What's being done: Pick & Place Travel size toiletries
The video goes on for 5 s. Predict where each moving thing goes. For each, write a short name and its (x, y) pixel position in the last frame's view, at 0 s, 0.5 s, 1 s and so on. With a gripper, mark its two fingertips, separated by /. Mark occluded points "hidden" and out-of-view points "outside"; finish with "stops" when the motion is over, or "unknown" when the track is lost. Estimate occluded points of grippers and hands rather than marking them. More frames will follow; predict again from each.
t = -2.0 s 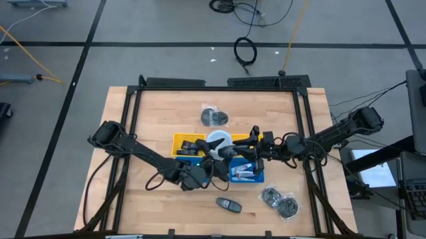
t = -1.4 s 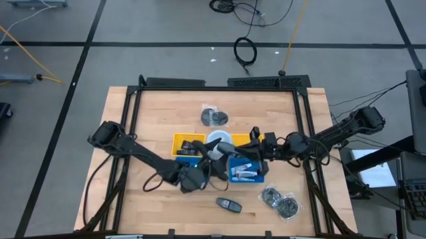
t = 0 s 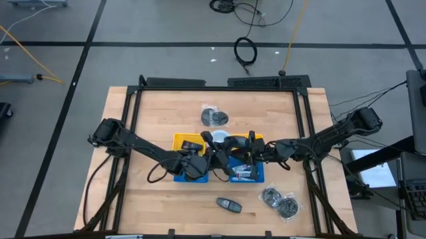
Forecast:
gray roll-on bottle: (236, 142) (246, 144) (256, 140) stops
yellow plastic basket: (248, 145) (246, 143) (258, 140) stops
robot's left gripper: (236, 141)/(236, 141) (237, 144)/(237, 144) (236, 144)/(237, 145) (228, 154)/(229, 155) (227, 187)/(227, 188) (227, 201)/(226, 205) (228, 203)/(225, 215) (229, 199)/(227, 211) (229, 198)/(226, 210) (229, 200)/(227, 208) (230, 195)/(228, 203)
robot's right gripper: (229, 153)/(229, 152) (234, 150)/(234, 148) (235, 152)/(235, 151) (240, 149)/(240, 148) (243, 163)/(243, 162) (247, 176)/(247, 175) (244, 181)/(244, 179) stops

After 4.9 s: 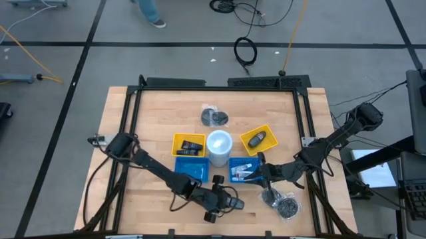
gray roll-on bottle: (232, 202) (229, 190) (229, 180) (234, 173) (241, 169) (244, 166) (246, 164) (249, 160) (254, 147) stops
robot's left gripper: (230, 197)/(228, 206) (226, 183)/(226, 192) (226, 175)/(226, 184) (231, 169)/(233, 179) (240, 162)/(241, 172) (244, 161)/(245, 171) (245, 159)/(246, 173) (244, 158)/(245, 172) (239, 166)/(241, 180) (237, 172)/(238, 186) (236, 172)/(238, 186)
robot's right gripper: (244, 181)/(243, 179) (243, 182)/(242, 179) (244, 187)/(241, 172) (244, 186)/(241, 165) (243, 178)/(242, 158) (243, 174)/(242, 162) (243, 174)/(242, 162) (245, 167)/(244, 155) (248, 147)/(251, 137) (246, 145)/(250, 137) (243, 152)/(246, 144)

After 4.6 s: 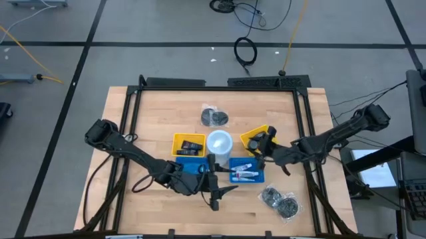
gray roll-on bottle: (256, 145) (254, 148) (252, 149) (250, 149) (248, 149) (248, 150) stops
yellow plastic basket: (258, 140) (258, 141) (256, 142) (254, 143) (252, 145) stops
robot's right gripper: (246, 147)/(249, 139) (243, 152)/(246, 143) (240, 151)/(242, 143) (235, 151)/(237, 144) (232, 152)/(235, 144) (232, 153)/(235, 141) (232, 153)/(235, 141) (242, 174)/(241, 162) (260, 199)/(258, 186) (270, 195)/(271, 183) (273, 188)/(275, 177)

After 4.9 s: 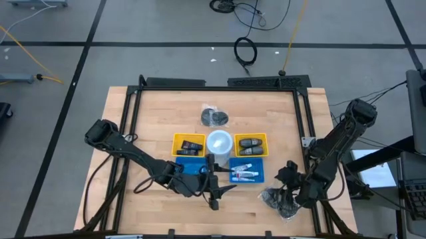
plastic-wrapped dark disc: (272, 197) (272, 197) (272, 197) (272, 197) (269, 199) (265, 199) (254, 191) (244, 183) (240, 180) (239, 178) (238, 175)
robot's left gripper: (235, 171)/(236, 185) (234, 174)/(235, 188) (234, 174)/(235, 188) (234, 174)/(235, 188) (234, 174)/(235, 188) (234, 174)/(235, 188) (234, 174)/(235, 188) (234, 174)/(235, 188) (234, 172)/(236, 185) (235, 168)/(238, 181) (237, 174)/(237, 175)
robot's right gripper: (272, 189)/(275, 178) (275, 184)/(278, 174) (272, 186)/(275, 176) (270, 188)/(272, 179) (271, 185)/(271, 185) (266, 187)/(266, 187) (259, 186)/(259, 186) (251, 179)/(251, 179) stops

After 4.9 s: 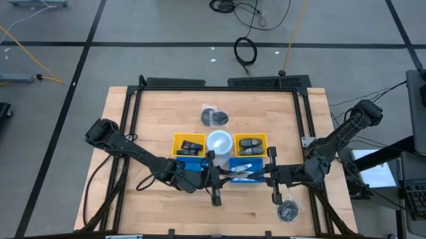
plastic-wrapped dark disc: (239, 175) (233, 176) (216, 174) (199, 171) (195, 170) stops
robot's left gripper: (237, 174)/(237, 175) (236, 175)/(236, 176) (214, 173)/(214, 174) (197, 169)/(197, 170) (189, 164)/(190, 164) (188, 162)/(189, 163) (188, 162)/(189, 164) (186, 158)/(191, 166) (189, 160)/(194, 169) stops
robot's right gripper: (248, 177)/(248, 177) (248, 177)/(248, 177) (248, 179)/(248, 175) (248, 180)/(247, 176) (248, 180)/(248, 176) (248, 180)/(248, 176) (248, 180)/(248, 176) (248, 180)/(248, 176) (260, 197)/(258, 193) (277, 215)/(276, 209) (282, 221)/(282, 213)

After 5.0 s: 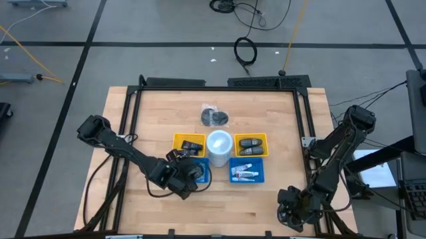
plastic-wrapped dark disc: (288, 211) hidden hidden hidden hidden hidden hidden hidden (272, 200) (263, 202) (250, 199)
robot's left gripper: (190, 162)/(196, 171) (192, 163)/(197, 172) (192, 163)/(197, 172) (192, 163)/(197, 172) (192, 163)/(197, 172) (192, 163)/(197, 172) (193, 163)/(198, 173) (193, 163)/(198, 173) (193, 163)/(198, 173) (193, 163)/(198, 173) (202, 168)/(205, 179)
robot's right gripper: (282, 222)/(282, 213) (279, 218)/(280, 210) (276, 218)/(276, 211) (277, 216)/(277, 209) (280, 216)/(280, 212) (285, 215)/(285, 212) (283, 211)/(283, 211) (280, 209)/(280, 209) (273, 201)/(273, 201) (263, 202)/(263, 202) (251, 201)/(251, 201)

